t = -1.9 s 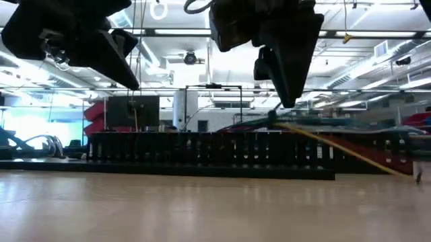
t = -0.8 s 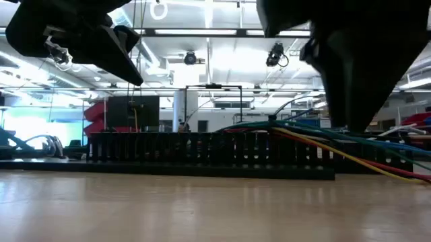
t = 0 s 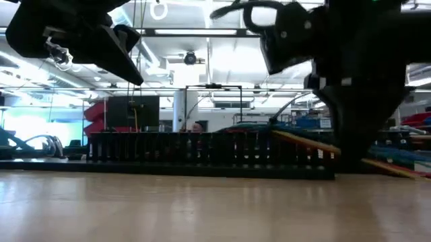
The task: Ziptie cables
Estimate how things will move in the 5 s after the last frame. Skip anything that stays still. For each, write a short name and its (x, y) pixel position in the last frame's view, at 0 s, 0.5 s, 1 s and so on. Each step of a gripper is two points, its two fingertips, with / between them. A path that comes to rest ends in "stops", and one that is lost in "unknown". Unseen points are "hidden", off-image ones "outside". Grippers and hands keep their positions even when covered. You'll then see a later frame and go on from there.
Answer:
multicolored cable bundle: (291, 136) (286, 109) (280, 130) (276, 143) stops
black zip tie: (191, 112) (193, 126) (197, 114) (199, 106) stops
black zip tie: (284, 108) (284, 91) (286, 117) (287, 133) stops
left gripper: (142, 84)/(139, 85) (142, 84)/(139, 85) (142, 84)/(139, 85) (141, 80)/(137, 81) (137, 70)/(134, 71) (134, 60)/(131, 61) (134, 61)/(131, 62) (131, 86)/(133, 82) (145, 104)/(149, 99) (157, 118)/(162, 113) (169, 132)/(175, 127)
right gripper: (349, 170)/(344, 167) (345, 101)/(341, 101) (347, 125)/(343, 124) (336, 126)/(333, 126) (309, 95)/(305, 94) (281, 63)/(278, 63) (205, 75)/(207, 80) (200, 81)/(207, 93) (194, 103)/(207, 118) (192, 107)/(203, 120) (189, 111)/(199, 122)

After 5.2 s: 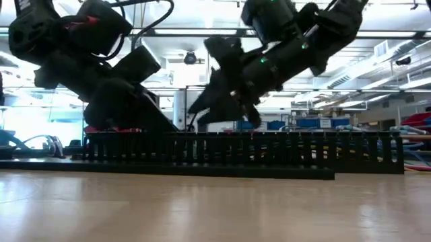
black zip tie: (286, 136) (286, 136) (283, 134) (279, 129) (277, 128) stops
left gripper: (174, 137)/(180, 132) (170, 136)/(174, 132) (176, 135)/(181, 130) (181, 132)/(184, 129) (183, 131)/(186, 128) (184, 131)/(187, 127) (181, 134)/(187, 129) (179, 135)/(189, 129) (181, 138)/(187, 132) (177, 138)/(184, 133) (177, 138)/(184, 133)
right gripper: (189, 112)/(197, 123) (181, 116)/(189, 124) (185, 121)/(187, 125) (184, 121)/(186, 125) (188, 126)/(190, 130) (188, 126)/(190, 130) (188, 126)/(190, 130) (188, 126)/(190, 130) (188, 127)/(190, 131) (184, 122)/(187, 126) (185, 124)/(188, 128)

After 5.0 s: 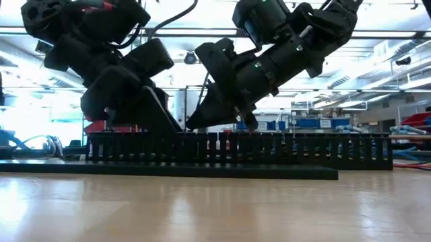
black slotted cable duct: (239, 150) (239, 150) (239, 150) (239, 150) (238, 150) (235, 150) stops
black zip tie: (199, 104) (200, 106) (198, 106) (196, 102) (195, 100) (185, 101) (175, 102) (171, 104) (175, 107) (179, 111) (182, 113)
black zip tie: (277, 126) (277, 126) (277, 126) (277, 126) (278, 126) (284, 123) (289, 121) (292, 119) stops
right gripper: (185, 124)/(188, 128) (187, 126)/(190, 130) (186, 126)/(189, 131) (183, 124)/(186, 129) (184, 126)/(186, 130) (179, 128)/(182, 132) (175, 130)/(178, 134) (173, 132)/(176, 136) stops

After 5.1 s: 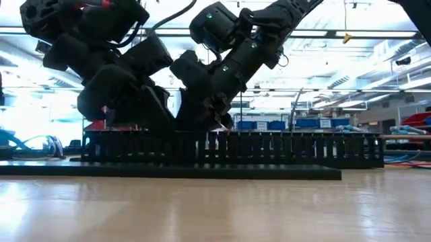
black slotted cable duct: (233, 149) (232, 149) (229, 149) (225, 148) (225, 149) (225, 149) (223, 149) (218, 149) stops
multicolored cable bundle: (264, 149) (263, 149) (259, 149) (253, 149) (254, 150) (254, 150) (252, 150) (246, 150) stops
black zip tie: (183, 113) (187, 116) (191, 118) (192, 121) (190, 122) (191, 123) (190, 123) stops
black zip tie: (292, 118) (292, 118) (289, 118) (284, 117) (282, 119) (282, 119) (280, 120) (274, 121) stops
left gripper: (174, 138)/(182, 132) (175, 138)/(183, 132) (180, 136)/(187, 130) (185, 131)/(192, 124) (194, 120)/(201, 111) (226, 109)/(230, 105) (264, 140)/(267, 136) (264, 132)/(266, 128) (266, 109)/(252, 105) (268, 109)/(251, 112) (264, 127)/(248, 130)
right gripper: (174, 134)/(178, 137) (178, 131)/(182, 133) (201, 109)/(205, 110) (248, 93)/(251, 93) (277, 111)/(281, 111) (287, 106)/(291, 109) (284, 122)/(289, 126) (281, 126)/(286, 131) (278, 125)/(283, 130) (277, 124)/(283, 130) (272, 122)/(276, 127)

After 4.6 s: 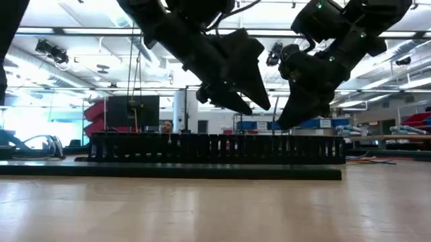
black zip tie: (273, 121) (273, 121) (273, 120) (276, 119) (278, 119) (278, 119) (277, 120) (276, 119) (273, 112) (267, 101) (268, 110)
left gripper: (268, 110)/(251, 115) (263, 131)/(247, 134) (270, 135)/(256, 136) (273, 134)/(260, 135) (278, 127)/(265, 131) (279, 134)/(271, 137) (278, 143)/(274, 143) stops
right gripper: (277, 124)/(283, 130) (270, 122)/(275, 126) (268, 119)/(273, 124) (269, 119)/(273, 124) (270, 121)/(274, 126) (270, 123)/(275, 127) (269, 127)/(274, 132) (269, 128)/(273, 133) (268, 124)/(273, 129) (267, 119)/(271, 124) (266, 126)/(271, 131)

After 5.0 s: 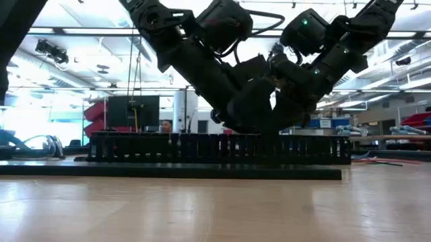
black slotted cable duct: (220, 149) (218, 149) (217, 149) (215, 149) (213, 149) (210, 149) (209, 149) (208, 149) (212, 149) (218, 149) (223, 147)
multicolored cable bundle: (247, 150) (245, 150) (243, 150) (241, 150) (239, 150) (236, 150) (236, 150) (234, 150) (238, 150) (243, 150) (248, 147)
black zip tie: (268, 110) (267, 109) (266, 105) (266, 103) (266, 103) (261, 104) (255, 104) (252, 104) (254, 108) (260, 114) (271, 120)
left gripper: (277, 145)/(273, 145) (277, 145)/(273, 145) (275, 146)/(271, 146) (274, 146)/(269, 146) (272, 147)/(268, 147) (267, 148)/(263, 148) (265, 148)/(261, 148) (264, 148)/(260, 148) (262, 148)/(263, 147) (263, 148)/(270, 145) (272, 146)/(279, 143)
right gripper: (266, 126)/(271, 131) (265, 126)/(270, 130) (265, 124)/(270, 129) (265, 124)/(270, 128) (266, 124)/(270, 129) (259, 127)/(264, 132) (256, 126)/(260, 131) (255, 126)/(260, 131) (255, 129)/(260, 133) (258, 132)/(263, 136) (267, 137)/(272, 141)

